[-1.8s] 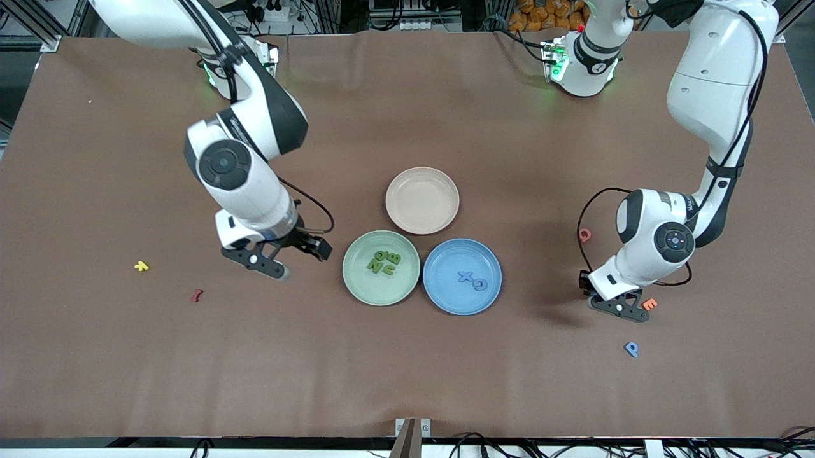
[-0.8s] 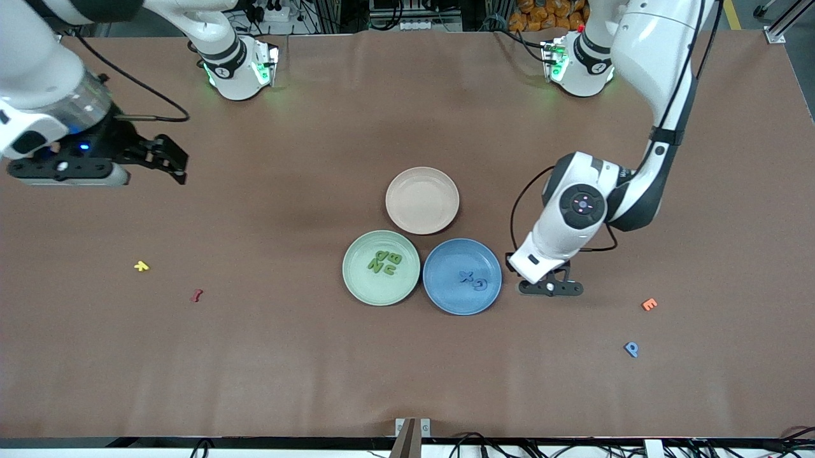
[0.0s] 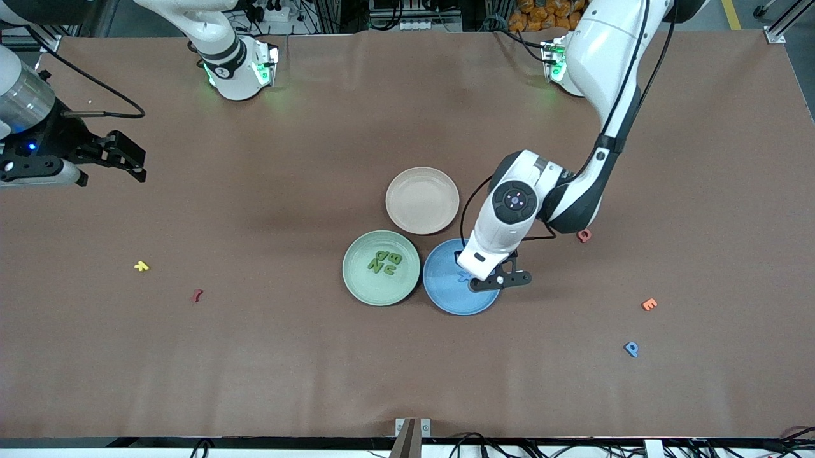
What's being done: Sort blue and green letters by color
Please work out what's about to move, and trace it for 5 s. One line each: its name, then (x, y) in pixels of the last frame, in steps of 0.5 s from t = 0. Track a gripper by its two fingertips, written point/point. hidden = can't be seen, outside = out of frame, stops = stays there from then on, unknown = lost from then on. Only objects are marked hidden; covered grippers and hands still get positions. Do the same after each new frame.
robot's left gripper: (471, 267)/(485, 265) (470, 276)/(483, 274) (462, 279)/(491, 274) (503, 292)/(539, 290) (581, 300)/(619, 307) (623, 304)/(660, 316) (615, 323)/(653, 336) (616, 331)/(653, 343) (612, 344)/(649, 356) stops

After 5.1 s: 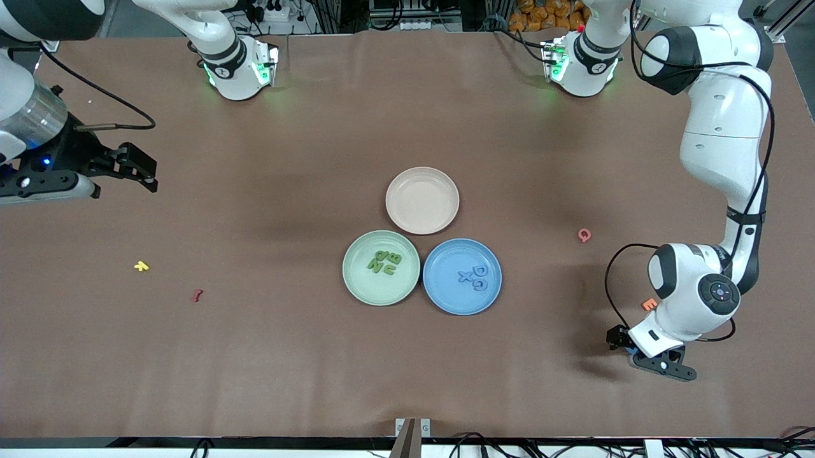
robot's right gripper: (101, 193)/(154, 187) (108, 197)/(160, 191) (108, 197)/(160, 190) (109, 197)/(161, 190) (108, 196)/(160, 190) (113, 199)/(165, 192) stops

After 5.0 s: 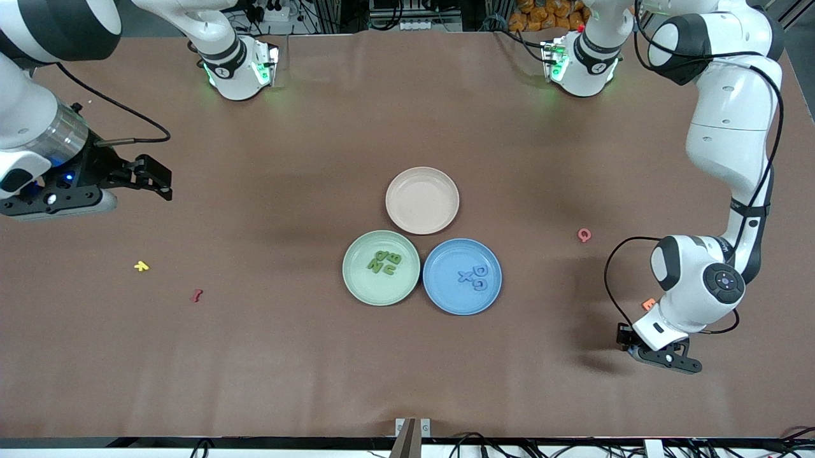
blue letter P: (632, 349) (632, 349) (629, 350) (628, 351) (612, 336) hidden hidden (474, 272) (467, 282) stops
robot's left gripper: (624, 349)/(638, 352) (626, 349)/(638, 352) (623, 350)/(635, 353) (622, 351)/(634, 354) (610, 337)/(622, 339) (567, 314)/(580, 314) (515, 288)/(527, 286) (477, 269)/(488, 265) (473, 279)/(483, 276) (465, 282)/(489, 275) (487, 296)/(520, 287)
robot's right gripper: (117, 203)/(168, 195) (117, 203)/(168, 195) (114, 203)/(166, 195) (113, 203)/(165, 196) (112, 203)/(164, 196) (116, 204)/(167, 197) (118, 207)/(168, 200) (121, 207)/(172, 200) (114, 207)/(164, 202) (114, 208)/(164, 202) (92, 207)/(144, 202)

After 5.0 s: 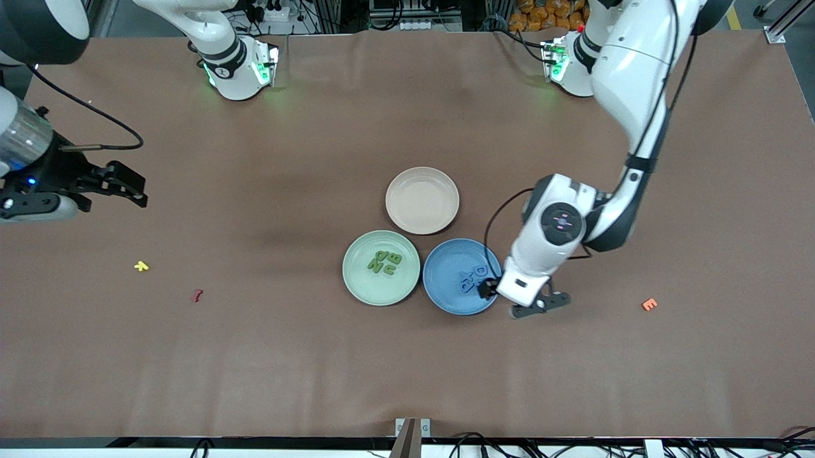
robot's left gripper: (487, 296)/(521, 288) (576, 311)/(612, 310) (603, 307)/(641, 308) (635, 280)/(677, 279) (699, 198)/(750, 195) (727, 140)/(783, 136) (729, 111)/(789, 110) (710, 132)/(767, 131) (705, 133)/(761, 133) (703, 142)/(759, 142) (703, 146)/(758, 146)
robot's right gripper: (92, 207)/(144, 202) (59, 182)/(113, 180) (67, 173)/(120, 171) (67, 173)/(120, 171) (74, 173)/(127, 170) stops

